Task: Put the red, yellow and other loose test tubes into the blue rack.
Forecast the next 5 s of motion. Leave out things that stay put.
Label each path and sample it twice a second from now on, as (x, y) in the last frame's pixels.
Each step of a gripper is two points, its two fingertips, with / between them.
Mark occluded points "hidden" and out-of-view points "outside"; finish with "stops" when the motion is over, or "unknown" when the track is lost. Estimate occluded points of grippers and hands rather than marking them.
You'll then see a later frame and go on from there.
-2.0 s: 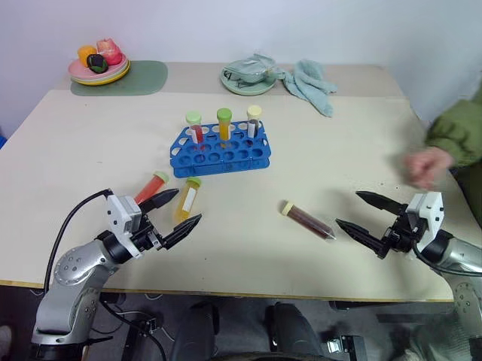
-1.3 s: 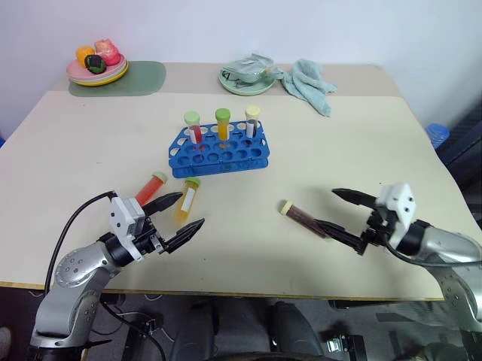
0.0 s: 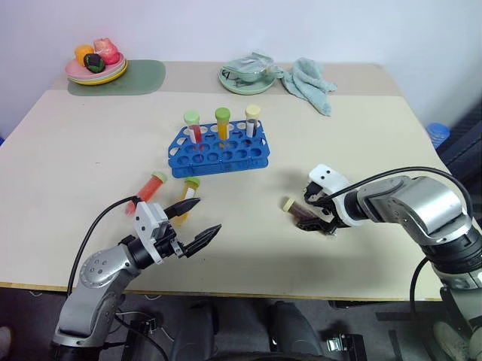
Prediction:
dark brown test tube with cream cap: (309, 217) (305, 214) (251, 117) (249, 110) (253, 122) (256, 129) (255, 131) (254, 144) stops
left gripper: (200, 199)/(221, 224) (200, 199)/(221, 225) (190, 200)/(213, 224) (175, 203)/(201, 226) (170, 199)/(199, 222) (163, 192)/(194, 213) (159, 188)/(190, 208) (154, 192)/(185, 211) (168, 188)/(197, 207) (161, 187)/(190, 200) (154, 195)/(184, 202)
right gripper: (296, 225)/(307, 202) (295, 217)/(303, 205) (239, 117)/(247, 110) (239, 106)/(253, 105) (244, 118)/(258, 117) (248, 125)/(261, 124) (246, 128)/(261, 126) (242, 142)/(269, 138) (244, 124)/(274, 113) (298, 187)/(319, 162) (313, 236)/(310, 194)

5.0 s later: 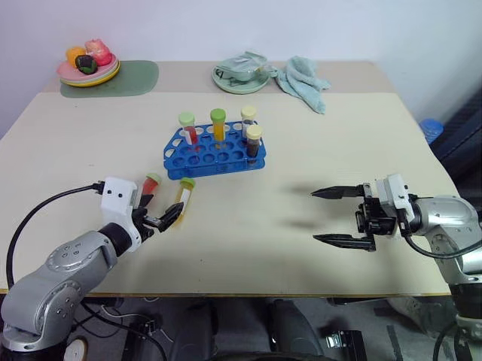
yellow test tube with green cap: (182, 202) (182, 199) (175, 198) (166, 197) (161, 196) (175, 173) (188, 150) (206, 135) (224, 128) (234, 133) (229, 137)
left gripper: (154, 195)/(184, 202) (154, 194)/(185, 195) (156, 190)/(186, 192) (156, 188)/(182, 191) (156, 190)/(172, 193) (168, 167)/(185, 170) (181, 144)/(198, 147) (197, 131)/(215, 133) (217, 122)/(233, 125) (228, 127)/(243, 130) (222, 129)/(239, 134)
right gripper: (313, 236)/(310, 194) (308, 230)/(303, 188) (303, 225)/(300, 183) (298, 224)/(296, 181) (294, 224)/(294, 181) (294, 216)/(298, 175) (294, 207)/(303, 169) (296, 203)/(308, 166) (299, 198)/(315, 162) stops

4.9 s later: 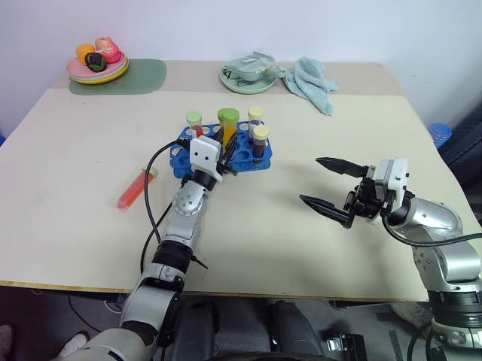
yellow test tube with green cap: (229, 135) (229, 145) (229, 150) stops
red test tube with light green cap: (137, 188) (137, 188) (137, 188) hidden (135, 188) (135, 188) (135, 187) (152, 157) (177, 121) (202, 132) (200, 142)
left gripper: (222, 128)/(237, 132) (220, 135)/(245, 143) (205, 136)/(237, 149) (144, 146)/(178, 151) (127, 171)/(156, 186) (123, 178)/(151, 193) (127, 181)/(145, 189) (144, 151)/(162, 158) (169, 114)/(189, 118) (195, 126)/(213, 130) (194, 134)/(211, 138)
right gripper: (299, 196)/(316, 159) (298, 194)/(315, 157) (297, 195)/(313, 157) (292, 203)/(304, 164) (283, 201)/(294, 163) (282, 203)/(293, 165) (282, 202)/(294, 166) (281, 200)/(292, 162) (281, 195)/(293, 159) (287, 193)/(303, 158) (289, 193)/(306, 159)

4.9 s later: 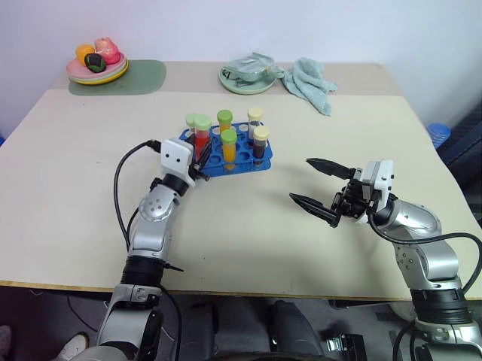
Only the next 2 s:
red test tube with light green cap: (201, 141) (198, 145) (197, 156) stops
left gripper: (194, 133)/(212, 138) (191, 138)/(209, 141) (189, 153)/(208, 156) (175, 157)/(202, 169) (169, 162)/(201, 178)
right gripper: (289, 193)/(306, 159) (289, 192)/(307, 157) (290, 191)/(307, 156) (290, 197)/(307, 165) (291, 201)/(308, 171)

